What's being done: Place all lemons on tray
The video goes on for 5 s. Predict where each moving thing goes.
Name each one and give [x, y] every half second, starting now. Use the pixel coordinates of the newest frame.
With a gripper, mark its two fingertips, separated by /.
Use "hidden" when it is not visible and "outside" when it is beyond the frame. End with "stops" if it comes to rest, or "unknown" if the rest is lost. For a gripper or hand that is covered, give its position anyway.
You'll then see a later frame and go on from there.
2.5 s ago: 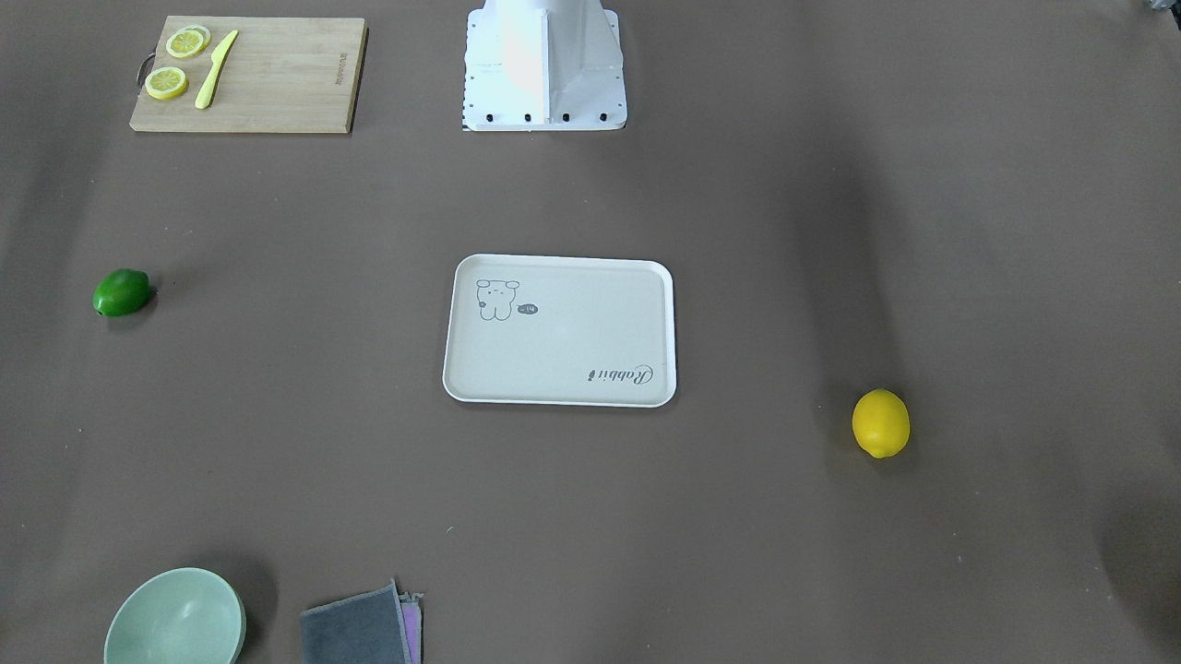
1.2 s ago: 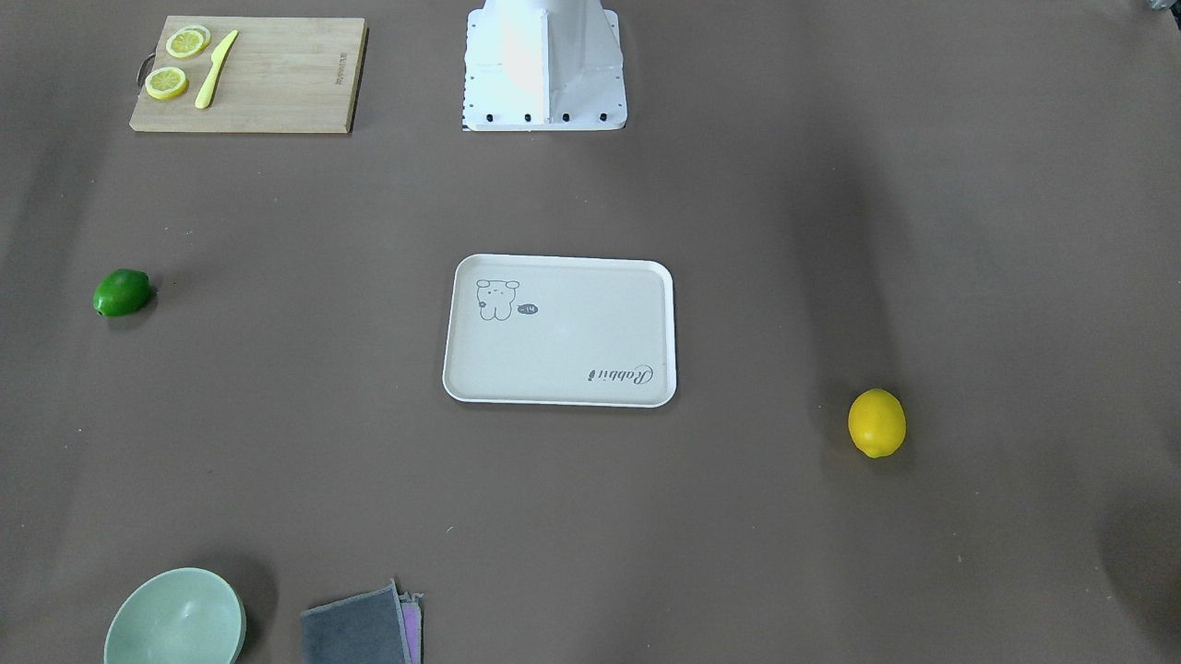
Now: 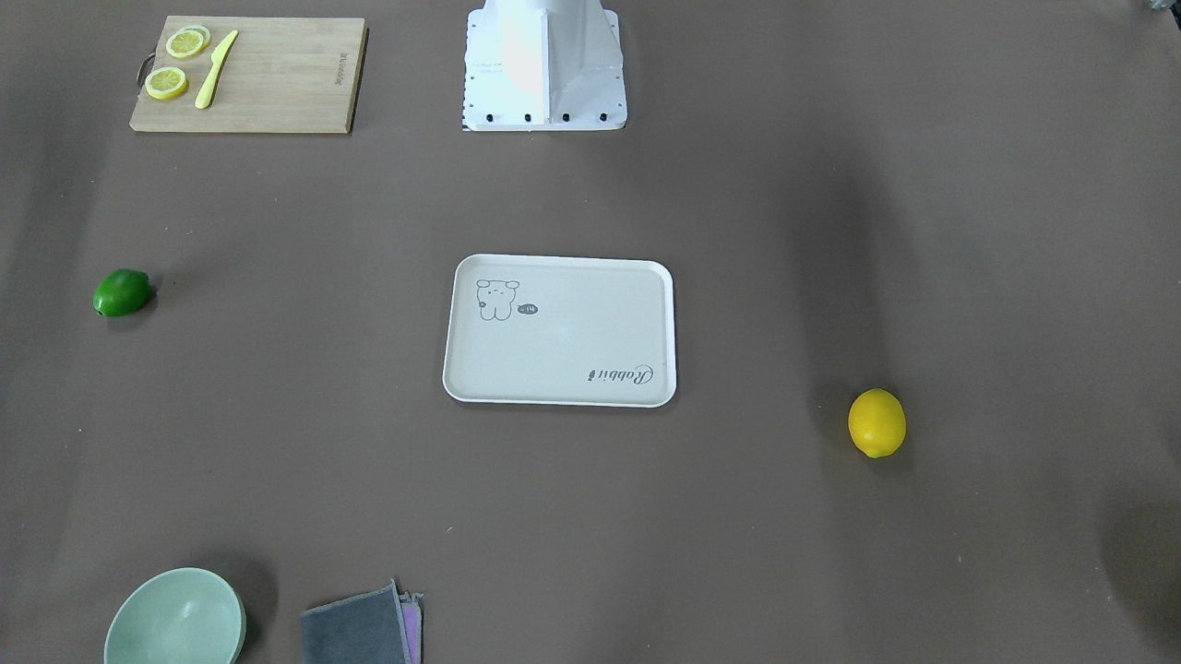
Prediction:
robot's left gripper: outside outside outside outside/[1178, 291] [1174, 337]/[1097, 311] [1084, 360]/[1010, 334] [996, 378]/[925, 362] [961, 399]/[891, 388] [931, 416]/[863, 405] [911, 423]/[846, 412] [899, 421]/[836, 410]
robot's right gripper: outside outside outside outside outside outside outside [44, 273]/outside [89, 294]/[30, 294] [108, 313]/[50, 311] [112, 315]/[54, 313]

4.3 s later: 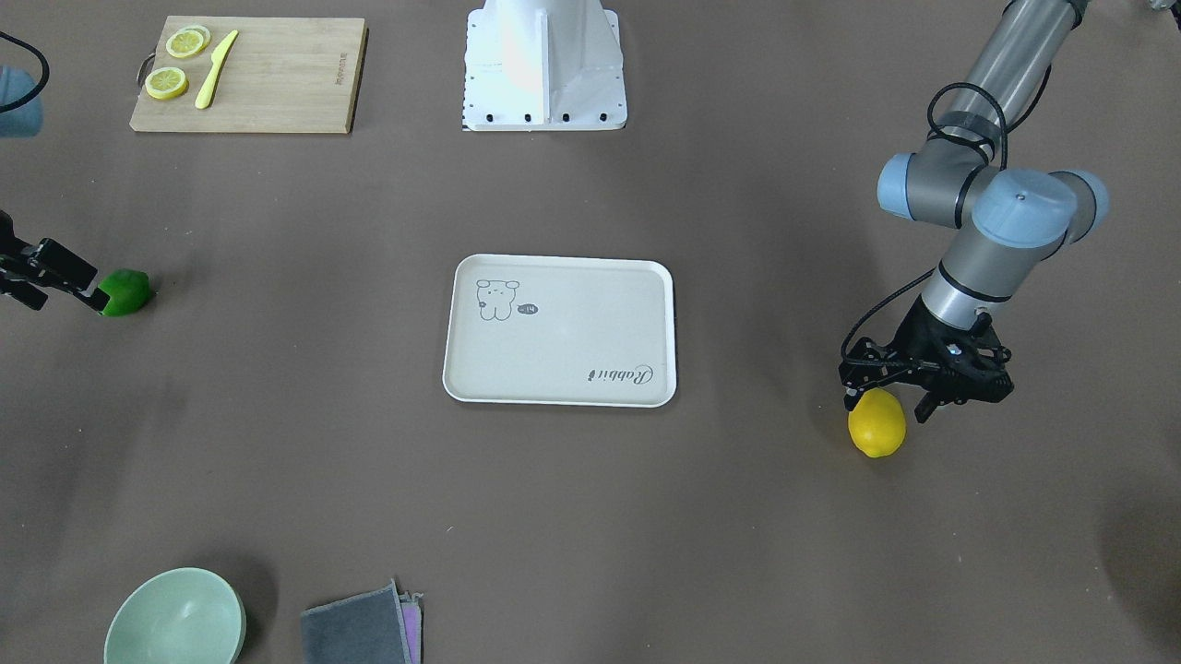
yellow lemon: [877, 422] [882, 425] [887, 428] [893, 432] [889, 431] [884, 430] [847, 422] [754, 399] [662, 376] [644, 356] [626, 335]
green lime: [122, 291] [122, 291] [122, 291] [122, 291] [122, 291] [122, 291] [132, 291] [179, 291] [225, 291] [295, 285] [364, 278]
robot's left gripper: [915, 420]/[849, 408] [905, 422]/[840, 411] [895, 426]/[842, 416] [914, 432]/[866, 422] [920, 431]/[871, 420] [916, 429]/[866, 418] [876, 423]/[825, 413] [776, 399]/[728, 391] [683, 377]/[636, 368] [641, 352]/[596, 342] [642, 340]/[598, 330]
robot's right gripper: [101, 305]/[43, 304] [110, 315]/[52, 312] [122, 313]/[64, 311] [140, 304]/[84, 298] [132, 289]/[75, 280] [149, 293]/[92, 285] [150, 295]/[101, 288] [168, 285]/[132, 283] [253, 292]/[215, 291] [330, 292]/[291, 291] [390, 285]/[352, 287]

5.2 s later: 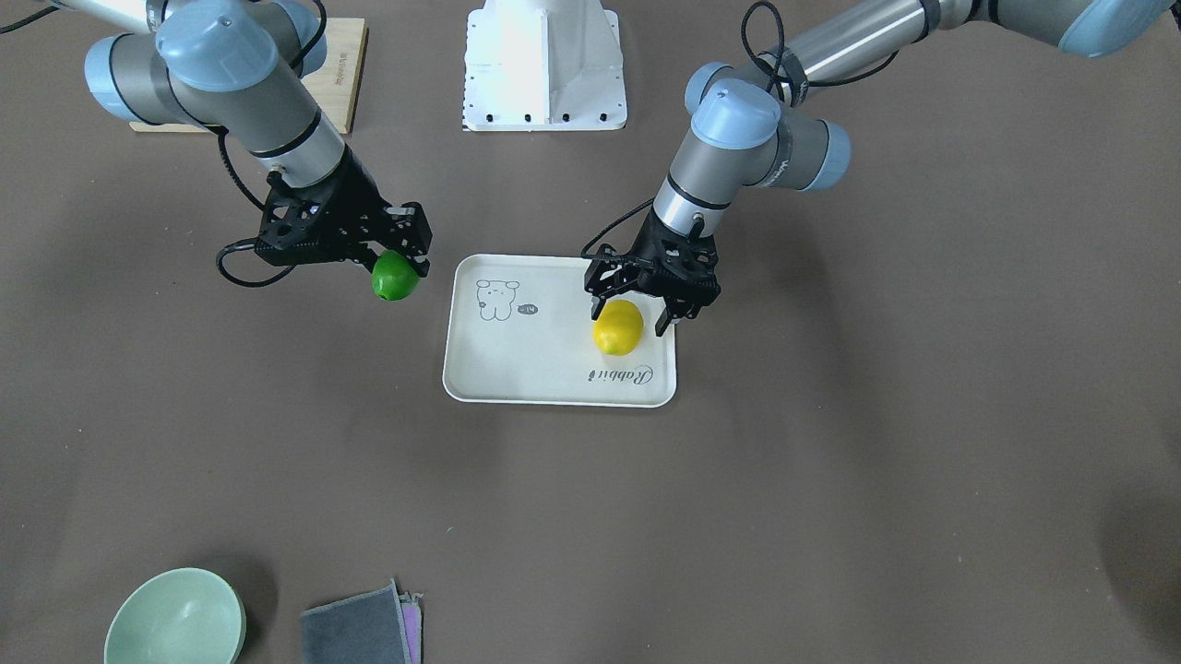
green lime: [395, 275] [465, 269] [494, 283] [496, 309] stops
robot's left gripper: [648, 336]/[598, 322] [681, 342]/[615, 323] [787, 375]/[714, 349] [974, 365]/[896, 337] [1102, 350]/[1022, 323] [1174, 366]/[1092, 343] outside outside outside outside outside
robot's right gripper: [423, 277]/[385, 280] [496, 262]/[458, 267] [526, 289]/[489, 292] [517, 313]/[472, 314] [443, 342]/[373, 350] [240, 374]/[161, 376] outside outside outside outside outside

